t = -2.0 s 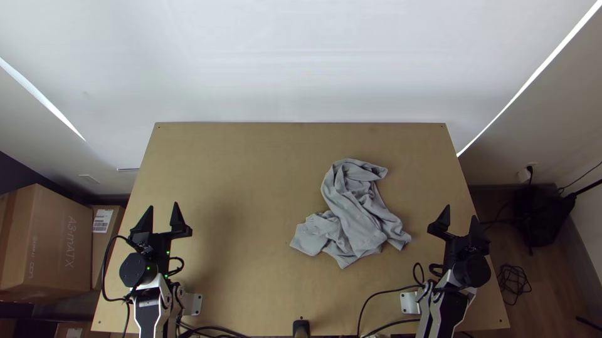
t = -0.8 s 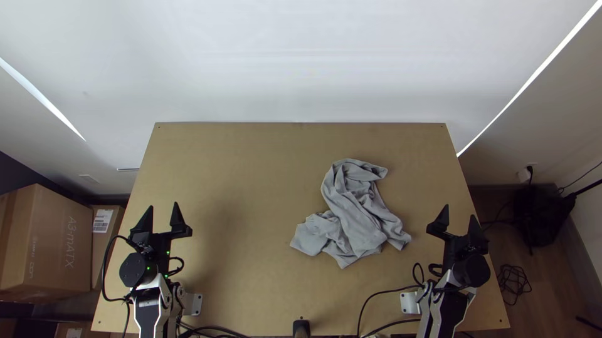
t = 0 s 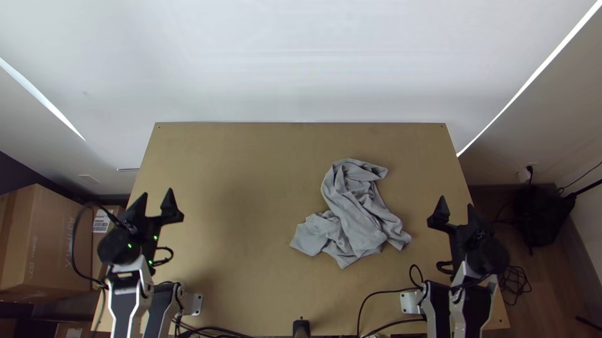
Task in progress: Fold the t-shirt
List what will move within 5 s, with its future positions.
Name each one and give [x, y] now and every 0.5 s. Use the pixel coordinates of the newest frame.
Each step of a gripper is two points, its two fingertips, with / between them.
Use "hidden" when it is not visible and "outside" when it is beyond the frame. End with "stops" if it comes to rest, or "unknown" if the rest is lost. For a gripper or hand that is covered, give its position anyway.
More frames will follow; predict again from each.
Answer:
grey t-shirt: [350, 216] [350, 216] [350, 216] [350, 216] [349, 215] [347, 207] [337, 201] [332, 199] stops
robot's left gripper: [150, 192]/[179, 188] [156, 175]/[186, 171] [168, 199]/[197, 196] [171, 194]/[199, 192] [164, 194]/[194, 191] [158, 184]/[189, 181] [155, 180]/[186, 177] [170, 177]/[200, 177] [199, 167]/[226, 171] [222, 162]/[247, 167] [231, 153]/[253, 154]
robot's right gripper: [440, 193]/[470, 202] [421, 185]/[450, 191] [385, 223]/[410, 228] [367, 234]/[392, 238] [352, 223]/[376, 222] [315, 160]/[341, 155] [253, 113]/[279, 106] [259, 133]/[285, 128] [325, 188]/[354, 187] [319, 219]/[346, 211] [303, 225]/[330, 214]

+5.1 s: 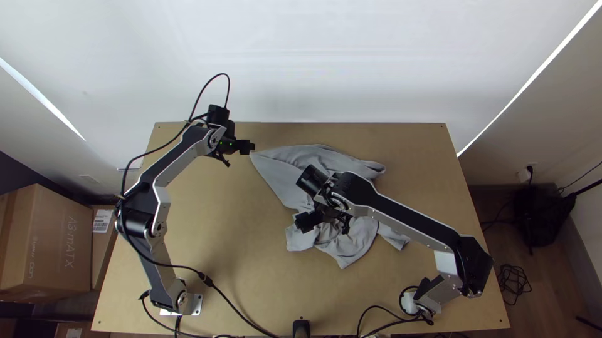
grey t-shirt: [332, 199] [332, 199] [332, 199] [330, 197] [326, 195] [324, 194] [324, 193] [329, 191] [333, 187] stops
robot's left gripper: [233, 151]/[255, 152] [238, 155]/[259, 156] [250, 160]/[270, 162] [233, 144]/[255, 144] [229, 139]/[252, 139] [226, 138]/[248, 137] stops
robot's right gripper: [302, 226]/[328, 215] [299, 224]/[326, 213] [301, 221]/[328, 210] [300, 240]/[325, 225] [296, 225]/[320, 213] [295, 232]/[319, 217] [289, 239]/[312, 225] [293, 178]/[318, 173] [310, 153]/[335, 153] [296, 158]/[323, 153] [304, 172]/[329, 165]

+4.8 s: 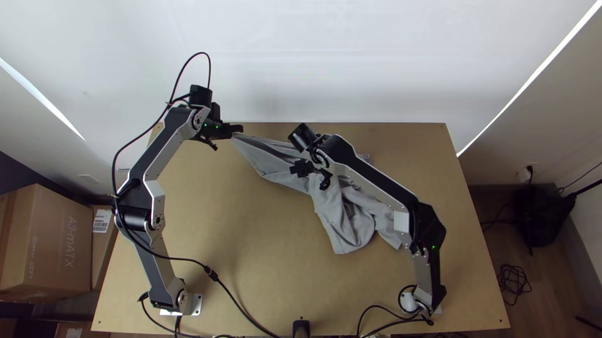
grey t-shirt: [333, 187] [326, 179] [319, 172] [305, 151] [299, 99] [298, 96] [301, 167] [305, 237] [305, 245] [305, 236] [305, 226]
robot's left gripper: [223, 137]/[245, 136] [220, 136]/[243, 134] [206, 128]/[230, 125] [172, 99]/[201, 94] [142, 48]/[178, 40] [54, 16]/outside outside [82, 161]/[117, 161] [175, 188]/[204, 189] [202, 177]/[226, 176] [206, 148]/[228, 144]
robot's right gripper: [301, 168]/[328, 162] [304, 174]/[328, 167] [321, 153]/[349, 150] [359, 104]/[389, 111] [415, 17]/[447, 30] outside outside [484, 139]/[516, 130] [391, 180]/[417, 177] [372, 164]/[396, 166] [373, 137]/[395, 141]

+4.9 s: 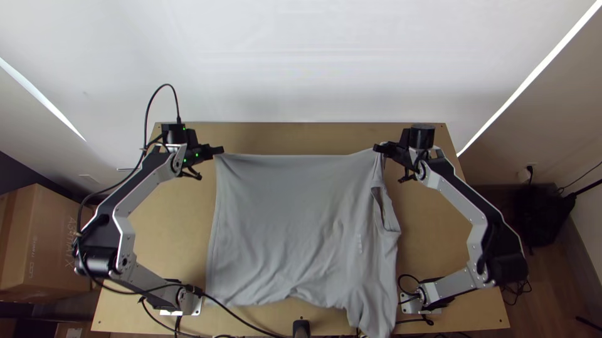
grey t-shirt: [305, 229] [305, 212] [306, 195] stops
robot's left gripper: [205, 154]/[227, 151] [213, 131]/[233, 126] [203, 117]/[224, 112] [171, 97]/[198, 92] [174, 161]/[202, 155] [178, 204]/[205, 205] [180, 215]/[206, 217] [176, 245]/[200, 253] [197, 253]/[218, 266] [207, 250]/[227, 261] [203, 243]/[223, 251]
robot's right gripper: [373, 141]/[395, 146] [368, 118]/[389, 123] [378, 100]/[400, 107] [414, 125]/[441, 138] [403, 217]/[431, 227] [388, 232]/[413, 239] [382, 232]/[405, 239] [380, 234]/[403, 240] [380, 234]/[403, 239] [381, 232]/[404, 238] [386, 228]/[410, 233]

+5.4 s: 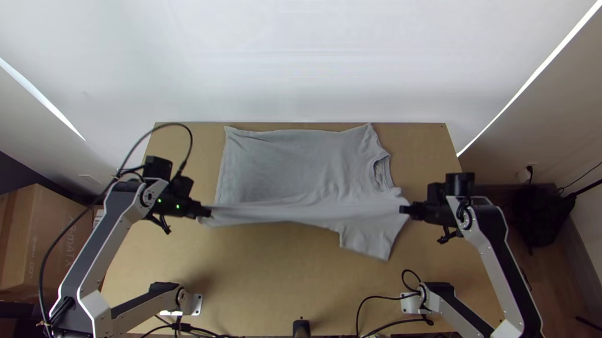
grey t-shirt: [308, 182] [303, 152] [294, 96] [298, 121] [308, 204] [311, 258] [306, 243] [302, 212] [300, 198] [300, 198] [300, 204]
robot's left gripper: [195, 210]/[218, 217] [180, 132]/[210, 137] [124, 54]/[165, 56] [5, 33]/[57, 28] outside [167, 191]/[196, 190] [192, 174]/[215, 172] [197, 141]/[219, 138] [203, 131]/[223, 127] [199, 134]/[221, 130] [198, 153]/[220, 149]
robot's right gripper: [394, 207]/[420, 209] [402, 136]/[431, 138] [435, 48]/[470, 51] [568, 22]/outside outside [409, 185]/[438, 184] [381, 169]/[405, 171] [370, 136]/[392, 140] [366, 123]/[387, 128] [369, 129]/[390, 135] [378, 137]/[400, 144]

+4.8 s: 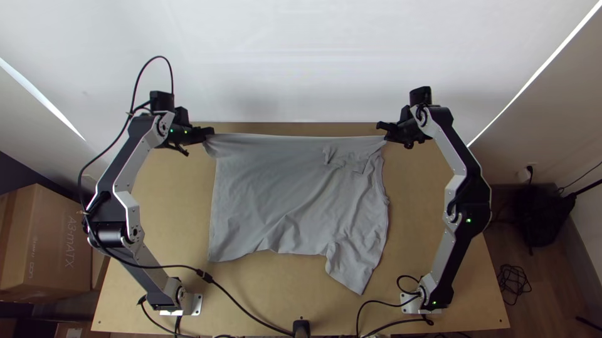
robot's left gripper: [197, 141]/[219, 137] [198, 160]/[220, 156] [199, 173]/[221, 170] [185, 168]/[208, 165] [177, 168]/[201, 167] [176, 169]/[200, 168] [176, 174]/[201, 174] [189, 228]/[209, 241] [198, 253]/[217, 268] [207, 249]/[226, 264] [196, 244]/[215, 256]
robot's right gripper: [375, 134]/[396, 140] [378, 152]/[400, 159] [372, 167]/[394, 173] [380, 170]/[404, 176] [379, 212]/[401, 223] [373, 238]/[397, 247] [370, 234]/[393, 241] [371, 234]/[394, 240] [373, 232]/[396, 238] [375, 232]/[398, 238] [385, 231]/[408, 238]

